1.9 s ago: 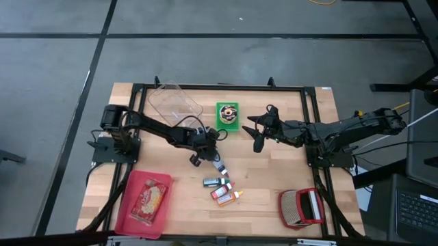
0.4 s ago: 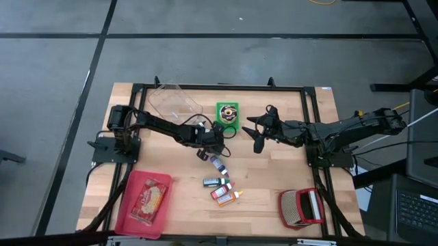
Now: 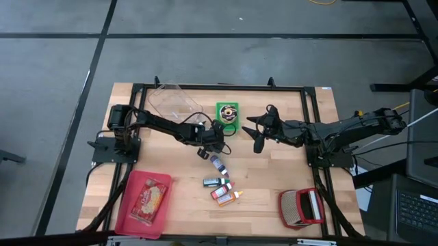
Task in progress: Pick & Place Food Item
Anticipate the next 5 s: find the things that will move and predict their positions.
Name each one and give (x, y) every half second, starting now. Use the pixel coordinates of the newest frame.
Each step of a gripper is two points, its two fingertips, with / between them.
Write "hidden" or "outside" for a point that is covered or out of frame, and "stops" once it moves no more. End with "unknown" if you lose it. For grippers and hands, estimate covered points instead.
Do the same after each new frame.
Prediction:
green bottle: hidden hidden hidden hidden (216, 124) (198, 113) (182, 107) (176, 110) (178, 114) (177, 109) (175, 102)
robot's left gripper: (221, 136)/(218, 142) (218, 136)/(216, 141) (219, 135)/(216, 140) (220, 137)/(218, 141) (225, 130)/(224, 135) (204, 108)/(205, 113) (183, 98)/(186, 102) (175, 102)/(178, 105) (180, 107)/(182, 111) (177, 101)/(179, 105) (170, 92)/(173, 96)

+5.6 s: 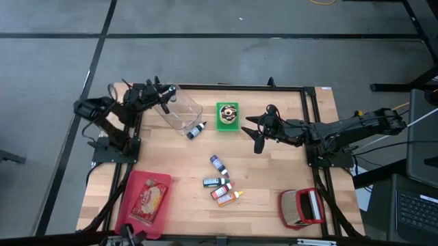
robot's left gripper: (173, 86)/(176, 89) (177, 85)/(179, 88) (177, 87)/(180, 91) (178, 88)/(180, 91) (178, 87)/(180, 90) (180, 97)/(180, 101) (194, 128)/(193, 132) (201, 151)/(199, 155) (218, 163)/(215, 167) (224, 166)/(218, 171) (228, 171)/(222, 177)

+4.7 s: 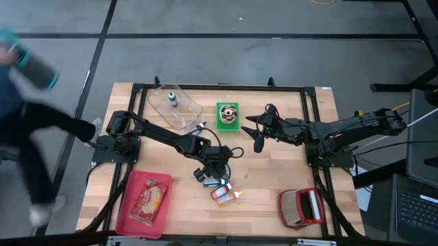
robot's left gripper: (225, 168)/(219, 173) (227, 173)/(222, 178) (229, 170)/(223, 175) (228, 168)/(223, 173) (228, 168)/(223, 173) (229, 168)/(223, 173) (229, 170)/(223, 174) (227, 170)/(223, 173) (232, 159)/(229, 163) (224, 144)/(222, 149) (211, 110)/(211, 116)

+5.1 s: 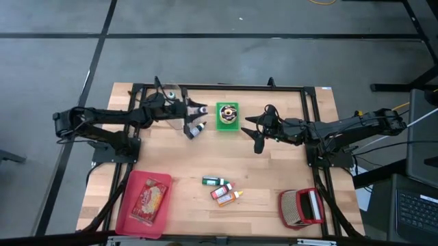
purple bottle: (198, 111) (192, 102) (194, 101) (192, 101) (187, 101) (182, 100) (178, 102) (177, 105) (175, 108) stops
robot's left gripper: (208, 107)/(208, 112) (198, 95)/(199, 100) (200, 94)/(202, 98) (199, 94)/(201, 98) (186, 93)/(188, 97) (186, 90)/(188, 94) (181, 94)/(183, 98) (180, 97)/(183, 100) (182, 99)/(184, 103) stops

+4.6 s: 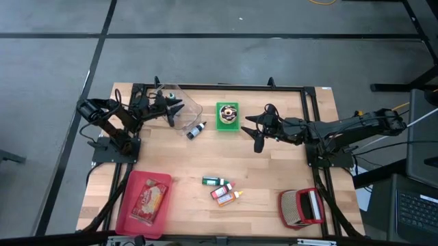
green bottle: (172, 100) (172, 100) hidden hidden hidden hidden (172, 100) (172, 99) (170, 97) (176, 105) (182, 113)
robot's left gripper: (183, 101)/(185, 105) (183, 101)/(184, 104) (179, 94)/(181, 99) (185, 92)/(186, 98) (204, 114)/(203, 120) (205, 131)/(205, 137) (201, 134)/(203, 140) (204, 126)/(206, 131) (202, 124)/(204, 129) (204, 135)/(206, 140) (212, 132)/(214, 137)

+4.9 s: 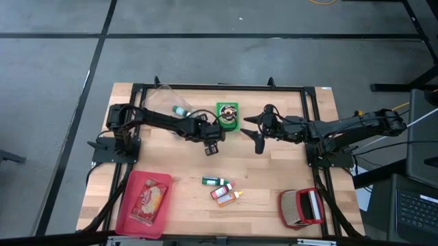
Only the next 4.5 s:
green bottle: (215, 181) (215, 181) (215, 181) (215, 181) (215, 181) (215, 181) (216, 174) (204, 143) (183, 108) (181, 107)
robot's left gripper: (211, 132)/(213, 137) (206, 132)/(208, 137) (208, 159)/(207, 165) (213, 175)/(211, 184) (213, 175)/(211, 186) (213, 177)/(212, 186) (216, 172)/(216, 175) (201, 144)/(201, 148) (179, 102)/(181, 106) (183, 108)/(185, 112)

